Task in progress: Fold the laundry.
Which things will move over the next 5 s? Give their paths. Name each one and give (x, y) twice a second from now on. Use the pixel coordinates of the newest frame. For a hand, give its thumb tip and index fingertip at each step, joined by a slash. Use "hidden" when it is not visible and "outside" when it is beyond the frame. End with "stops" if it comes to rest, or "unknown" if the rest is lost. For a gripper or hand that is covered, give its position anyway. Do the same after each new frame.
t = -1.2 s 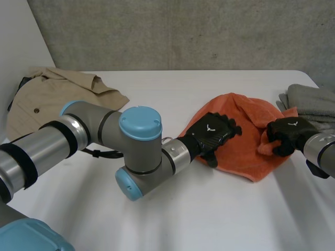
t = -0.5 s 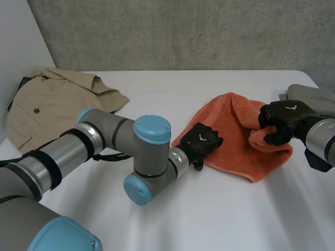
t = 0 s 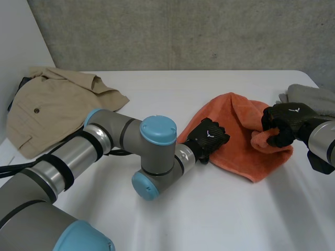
orange towel: (237, 136) (213, 132) (189, 127) (178, 111) (188, 127) (187, 140) (182, 150) (176, 161) (180, 124) (186, 76) (185, 89)
left robot hand: (207, 161)/(218, 148) (179, 137)/(190, 122) (152, 114)/(162, 95) (157, 80)/(166, 60) (124, 93)/(133, 75) (112, 104)/(119, 89) (108, 112)/(113, 99) (103, 120)/(107, 109) (94, 103)/(97, 92) (83, 80)/(85, 69) (87, 106)/(90, 95)
right robot hand: (268, 141)/(264, 130) (245, 118)/(241, 89) (223, 94)/(218, 47) (232, 143)/(232, 99) (250, 114)/(245, 95) (257, 120)/(251, 105) (259, 143)/(254, 124) (261, 165)/(256, 144) (270, 131)/(266, 112) (282, 83)/(277, 68) (278, 115)/(273, 101)

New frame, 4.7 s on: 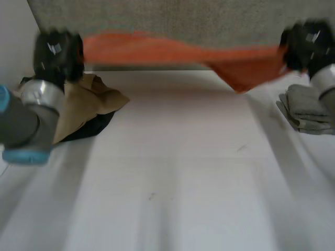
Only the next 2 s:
orange towel: (188, 56) (182, 111) (183, 127) (185, 133) (187, 140)
left robot hand: (79, 71)/(81, 59) (92, 129)/(95, 118) (98, 133)/(102, 124) (101, 124)/(106, 115) (105, 115)/(110, 107)
right robot hand: (286, 64)/(282, 51) (273, 149)/(268, 134) (275, 154)/(269, 139) (280, 138)/(273, 125) (286, 122)/(278, 111)

